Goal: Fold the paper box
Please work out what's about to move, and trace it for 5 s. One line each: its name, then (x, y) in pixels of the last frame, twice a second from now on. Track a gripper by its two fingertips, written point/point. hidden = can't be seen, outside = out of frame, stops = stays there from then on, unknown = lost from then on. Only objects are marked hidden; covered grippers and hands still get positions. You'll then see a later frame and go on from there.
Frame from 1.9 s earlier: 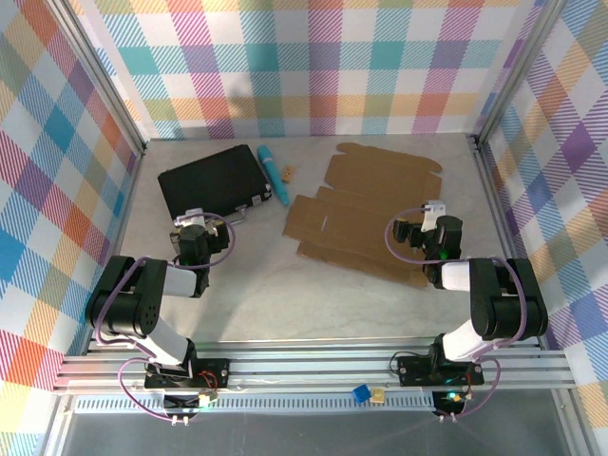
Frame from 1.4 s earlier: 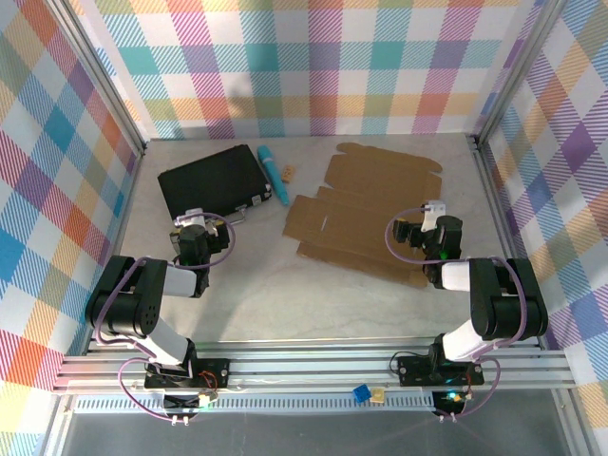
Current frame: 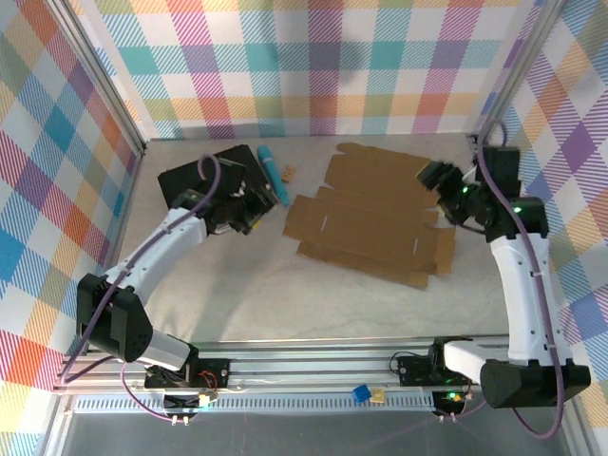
brown cardboard box: (372, 216) (372, 216) (372, 216) (374, 213) (374, 212) (374, 212) (376, 211) (378, 205) (375, 186) (373, 167) (360, 166)
robot's left gripper: (260, 220)/(274, 206) (306, 266)/(317, 251) (332, 265)/(339, 250) (333, 257)/(339, 243) (332, 260)/(338, 242) (340, 266)/(345, 248) (344, 256)/(349, 240) (350, 245)/(354, 234) (350, 244)/(350, 244) (327, 181)/(327, 181) (293, 156)/(293, 156)
robot's right gripper: (423, 177)/(438, 199) (398, 227)/(409, 248) (398, 234)/(409, 254) (398, 237)/(409, 256) (388, 242)/(398, 255) (385, 246)/(393, 255) (384, 247)/(391, 256) (383, 248)/(391, 256) (382, 244)/(391, 255) (399, 161)/(413, 180) (380, 140)/(389, 165)

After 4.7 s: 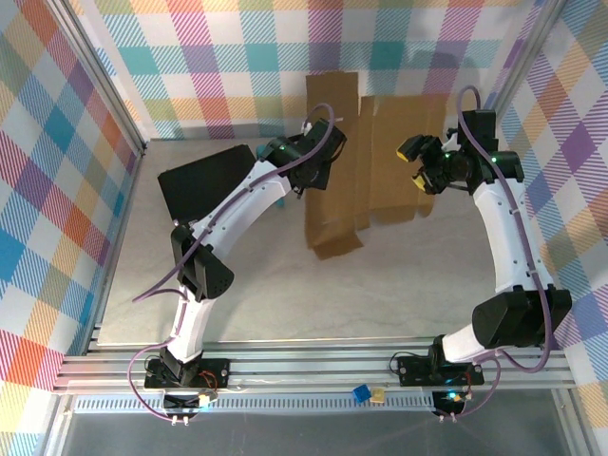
brown cardboard box: (372, 160) (358, 172) (350, 184) (337, 190) (327, 199) (325, 206) (324, 210) (324, 213) (323, 217) (316, 221) (310, 225)
robot's left gripper: (307, 172)/(307, 172) (296, 149)/(296, 149) (300, 146)/(300, 146) (299, 150)/(299, 150) (300, 154)/(300, 154) (305, 154)/(305, 154) (303, 151)/(308, 159) (233, 175)/(259, 152) (272, 193)/(280, 163) (284, 164)/(284, 162) (288, 162)/(288, 162)
robot's right gripper: (399, 155)/(412, 176) (371, 111)/(377, 139) (373, 92)/(377, 124) (403, 87)/(421, 100) (391, 116)/(403, 129) (359, 128)/(365, 146) (356, 132)/(356, 132) (366, 132)/(366, 132) (366, 141)/(366, 141) (371, 145)/(371, 145) (360, 159)/(361, 185)

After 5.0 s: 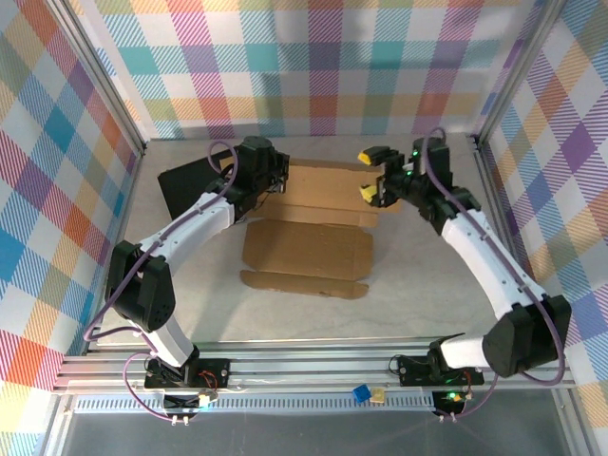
brown cardboard box: (310, 225) (312, 226) (313, 226) (317, 228) (320, 230) (323, 232) (326, 232) (328, 232) stops
robot's left gripper: (288, 162)/(288, 162) (292, 165)/(292, 165) (290, 168)/(290, 168) (291, 173)/(291, 173) (293, 174)/(293, 174) (256, 180)/(261, 158) (262, 181)/(271, 164) (273, 186)/(284, 167) (251, 160)/(260, 142) (281, 176)/(292, 160) (287, 169)/(287, 168)
robot's right gripper: (361, 158)/(362, 185) (333, 164)/(333, 182) (332, 160)/(332, 172) (333, 156)/(332, 171) (335, 168)/(335, 170) (345, 169)/(345, 169) (346, 169)/(346, 169) stops

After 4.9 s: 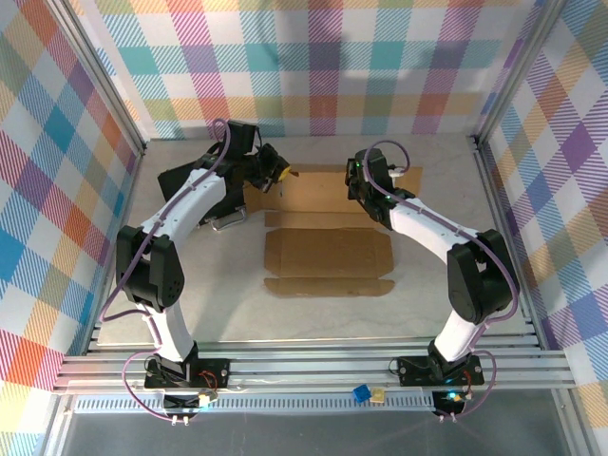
brown cardboard box: (331, 228) (335, 229) (337, 227) (340, 224) (342, 221) (345, 220) (345, 221) (345, 222) (344, 222) (347, 224) (350, 230)
robot's left gripper: (287, 169)/(287, 169) (259, 186)/(269, 175) (257, 233)/(265, 230) (262, 228)/(273, 224) (273, 225)/(287, 223) (284, 218)/(292, 217) (292, 214)/(297, 214) (292, 215)/(299, 217) (299, 214)/(306, 216) (288, 203)/(310, 207) (247, 185)/(269, 189)
robot's right gripper: (350, 166)/(350, 167) (355, 167)/(355, 167) (358, 166)/(358, 166) (361, 164)/(361, 164) (364, 161)/(364, 161) (364, 161)/(364, 161) (365, 160)/(365, 160) (364, 162)/(364, 162) (363, 163)/(363, 163) (365, 165)/(365, 165) (366, 167)/(366, 168)

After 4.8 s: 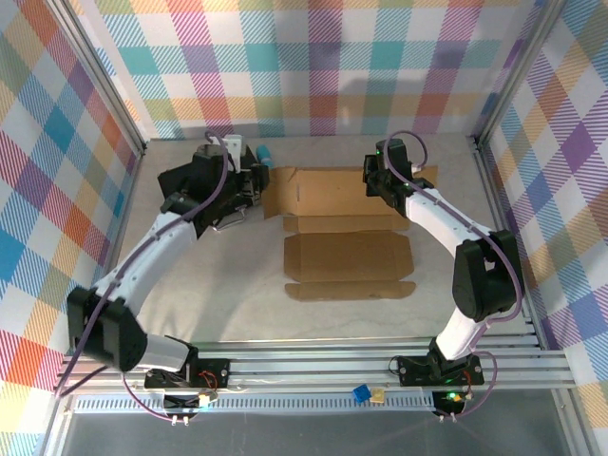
brown cardboard box: (350, 230) (350, 230) (350, 230) (351, 230) (351, 231) (352, 232) (353, 240) (351, 240) (342, 219) (343, 215) (346, 215)
robot's left gripper: (241, 169)/(266, 171) (257, 188)/(276, 193) (276, 191)/(276, 191) (259, 183)/(282, 182) (240, 187)/(247, 186) (267, 199)/(275, 200) (268, 199)/(277, 202) (262, 208)/(272, 210) (248, 202)/(261, 203) (250, 203)/(263, 204) (261, 207)/(272, 211)
robot's right gripper: (366, 167)/(366, 168) (364, 168)/(364, 168) (364, 167)/(364, 167) (365, 166)/(365, 166) (364, 167)/(364, 167) (365, 167)/(365, 167) (363, 167)/(363, 167) (358, 173)/(358, 173) (347, 154)/(347, 154) stops

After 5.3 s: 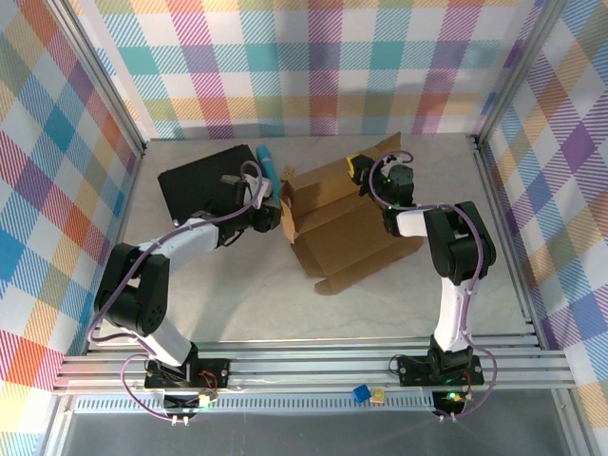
robot's left gripper: (267, 210)/(279, 214) (276, 212)/(288, 217) (277, 211)/(290, 218) (282, 211)/(296, 218) (288, 209)/(301, 214) (288, 208)/(301, 212) (287, 209)/(300, 213) (289, 209)/(298, 211) (292, 203)/(293, 203) (290, 203)/(291, 203) (284, 200)/(285, 200)
robot's right gripper: (348, 158)/(348, 158) (346, 158)/(346, 158) (345, 158)/(345, 158) (344, 158)/(344, 158) (344, 157)/(344, 157) (345, 159)/(345, 159) (348, 165)/(348, 165) (349, 165)/(349, 166) (353, 163)/(353, 163) (354, 163)/(354, 163) (357, 156)/(356, 172)

